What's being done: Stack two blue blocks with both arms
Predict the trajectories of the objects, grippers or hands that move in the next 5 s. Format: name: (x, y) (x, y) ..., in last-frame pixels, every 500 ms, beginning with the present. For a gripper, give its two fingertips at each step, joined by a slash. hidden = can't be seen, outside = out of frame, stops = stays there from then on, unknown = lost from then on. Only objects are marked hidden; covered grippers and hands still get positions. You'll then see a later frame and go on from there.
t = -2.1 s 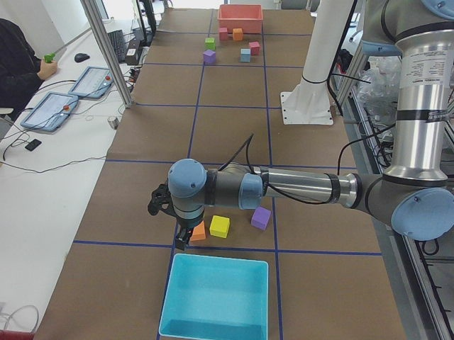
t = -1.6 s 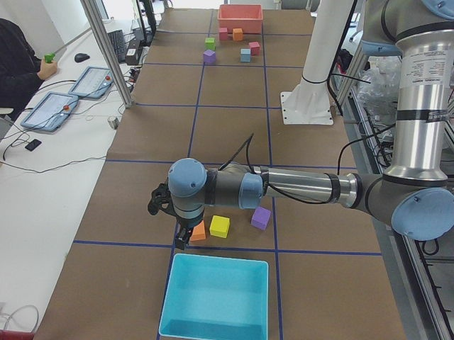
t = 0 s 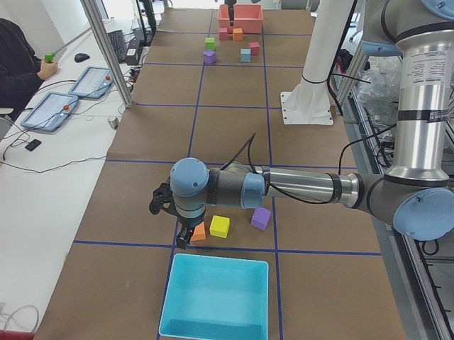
robot's right gripper: (232, 26)/(232, 20) (238, 36)/(237, 30) (242, 46)/(241, 39) (243, 50)/(242, 43) (244, 52)/(242, 45) (244, 55)/(243, 48) (245, 56)/(244, 49) (245, 58)/(245, 51) (245, 59)/(245, 52) stops

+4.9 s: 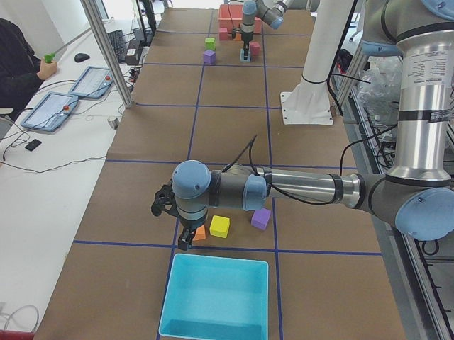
light blue block: (245, 55) (238, 59) (232, 63) (224, 73) (217, 90) (215, 97) (215, 100) stops
robot's left gripper: (188, 245)/(199, 219) (188, 244)/(199, 219) (191, 247)/(202, 221) (192, 248)/(203, 222) (193, 250)/(203, 224) (193, 250)/(203, 224) (193, 250)/(203, 224) (193, 250)/(203, 224) (193, 251)/(203, 225) (181, 229)/(190, 205) (177, 191)/(184, 171)
robot's right gripper: (245, 60)/(245, 55) (237, 59)/(238, 55) (228, 67)/(229, 62) (224, 83)/(224, 77) (216, 98)/(216, 92) (213, 103)/(214, 97) (212, 106)/(214, 100) (214, 107)/(215, 101) (214, 108)/(216, 99) (204, 93)/(206, 85) (195, 53)/(196, 47)

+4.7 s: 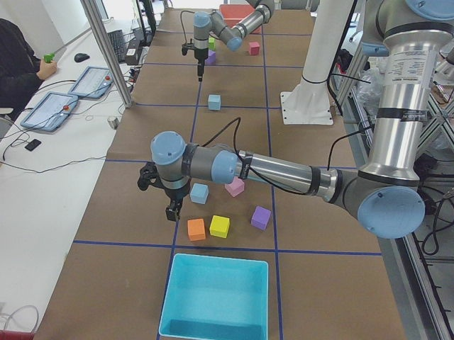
light blue block: (199, 193) (199, 193) (199, 193) (199, 193) (199, 193) (200, 193) (201, 192) (201, 192) (201, 192) (201, 191) (198, 168)
robot's left gripper: (177, 216)/(186, 193) (179, 183)/(186, 164) (182, 184)/(188, 166) (188, 196)/(193, 177) (192, 200)/(196, 182) (196, 198)/(201, 181) (199, 198)/(204, 181) (199, 199)/(205, 183) (200, 199)/(204, 185) (200, 198)/(204, 187) (197, 185)/(201, 174)
robot's right gripper: (200, 80)/(201, 73) (194, 42)/(195, 36) (203, 16)/(203, 10) outside outside outside outside stops

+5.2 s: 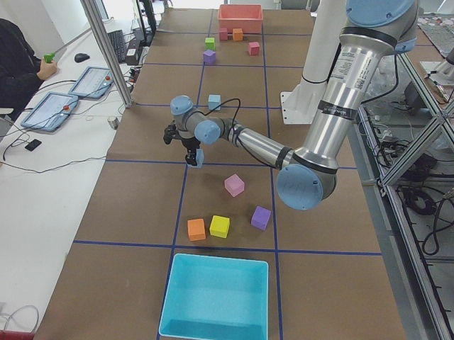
light blue block: (196, 158) (204, 132) (211, 107) (214, 96) (214, 91) (214, 89) (214, 91) stops
robot's left gripper: (195, 167)/(198, 156) (202, 130)/(204, 121) (212, 110)/(214, 102) (216, 99)/(218, 91) (215, 96)/(217, 89) (215, 96)/(216, 89) (215, 99)/(216, 92) stops

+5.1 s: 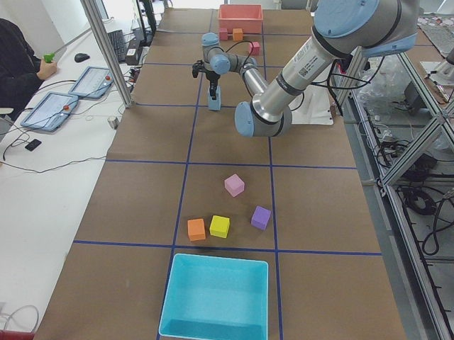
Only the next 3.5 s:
robot's left gripper: (214, 100)/(215, 93) (214, 100)/(215, 92) (212, 98)/(214, 87) (186, 98)/(190, 84) (166, 150)/(177, 133) (170, 192)/(183, 174) (173, 217)/(186, 197) (165, 233)/(177, 211)

